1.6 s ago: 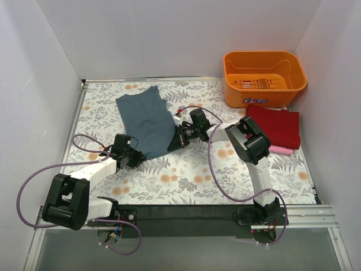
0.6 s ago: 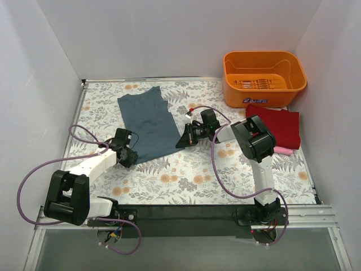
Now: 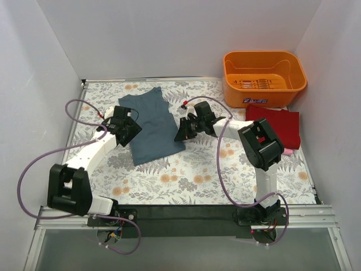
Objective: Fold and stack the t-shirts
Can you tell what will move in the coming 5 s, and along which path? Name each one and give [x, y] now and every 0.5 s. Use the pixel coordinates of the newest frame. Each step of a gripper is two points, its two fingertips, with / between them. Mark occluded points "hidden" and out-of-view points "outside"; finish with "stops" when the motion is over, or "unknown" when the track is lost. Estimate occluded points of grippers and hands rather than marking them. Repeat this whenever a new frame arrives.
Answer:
blue-grey t-shirt: [151, 126] [164, 131] [175, 136] [178, 138] [178, 138] [178, 138] [178, 138] [178, 138] [178, 138] [178, 140] [180, 149]
robot's left gripper: [134, 139]/[136, 129] [142, 138]/[145, 131] [160, 147]/[165, 138] [146, 166]/[151, 151] [148, 179]/[154, 167] [152, 179]/[156, 171] [156, 177]/[158, 174] [160, 174]/[161, 173] [160, 174]/[161, 174] [160, 169]/[160, 169] [163, 179]/[164, 179]
robot's right gripper: [174, 140]/[176, 140] [178, 145]/[180, 144] [198, 164]/[200, 163] [201, 153]/[216, 148] [207, 161]/[222, 159] [207, 166]/[215, 165] [204, 169]/[212, 168] [204, 169]/[211, 169] [204, 169]/[209, 169] [208, 165]/[208, 165] [214, 178]/[214, 178]

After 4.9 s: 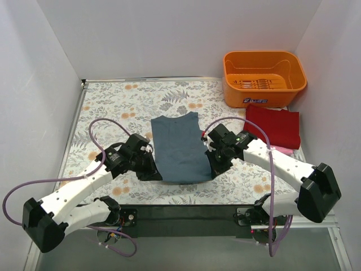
blue-grey t-shirt: [180, 149] [180, 148] [180, 148] [180, 147] [179, 145] [179, 143] [179, 141] stops
robot's left gripper: [163, 177]/[163, 177] [159, 174]/[160, 174] [154, 159]/[154, 158] [153, 146]/[153, 145] [151, 136]/[151, 135] [153, 134]/[153, 134] [151, 132]/[151, 132] [152, 132]/[152, 132] [148, 135]/[153, 124] [156, 136]/[160, 126] [157, 149]/[159, 144]
robot's right gripper: [213, 176]/[213, 176] [212, 166]/[212, 166] [206, 148]/[206, 148] [204, 140]/[204, 140] [203, 131]/[203, 131] [201, 129]/[201, 129] [199, 126]/[199, 126] [199, 127]/[199, 127] [199, 125]/[203, 124] [195, 124]/[200, 122] [189, 123]/[193, 123]

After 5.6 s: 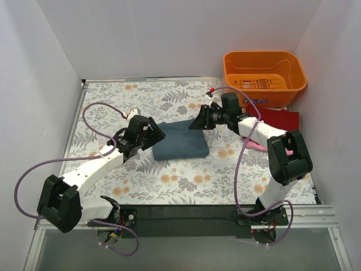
robot's left gripper: [158, 142]/[162, 132] [159, 153]/[160, 150] [158, 152]/[159, 147] [160, 158]/[160, 154] [159, 157]/[160, 154] [156, 153]/[157, 149] [158, 127]/[159, 124] [158, 125]/[160, 120] [171, 125]/[180, 113] [200, 160]/[212, 160] [198, 159]/[206, 161]
robot's right gripper: [189, 127]/[192, 127] [171, 148]/[171, 148] [175, 150]/[175, 150] [172, 160]/[173, 160] [184, 155]/[184, 155] [193, 153]/[193, 153] [189, 119]/[189, 119] [194, 122]/[194, 122] [205, 114]/[214, 116] [225, 141]/[241, 145] [228, 148]/[244, 152]

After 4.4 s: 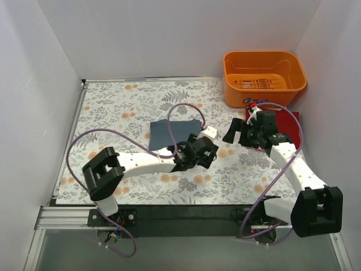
blue-grey t-shirt: [176, 139] [175, 139] [174, 138] [175, 140] [175, 142] [187, 139] [221, 129] [248, 122] [261, 119] [267, 120] [269, 123]
robot's left gripper: [197, 157]/[210, 155] [198, 159]/[206, 161] [198, 160]/[198, 160] [198, 158]/[198, 158] [203, 157]/[203, 157] [198, 154]/[213, 148] [146, 127]/[158, 114] [127, 134]/[139, 119] stops
robot's right gripper: [224, 138]/[240, 142] [228, 148]/[244, 152] [223, 147]/[237, 152] [198, 145]/[209, 150] [185, 146]/[191, 149] [192, 144]/[193, 144] [224, 122]/[226, 122] [262, 115]/[264, 114] [281, 111]/[282, 111] [286, 121]/[288, 121] [286, 124]/[302, 125]

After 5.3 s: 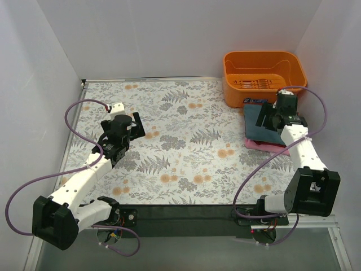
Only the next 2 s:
robot's left gripper: [125, 136]/[138, 122] [125, 136]/[137, 121] [95, 123]/[99, 106] [79, 143]/[77, 130] [87, 143]/[83, 129]
robot's right gripper: [261, 122]/[274, 126] [254, 132]/[267, 136] [267, 110]/[291, 114] [285, 130]/[313, 134] [279, 128]/[306, 130]

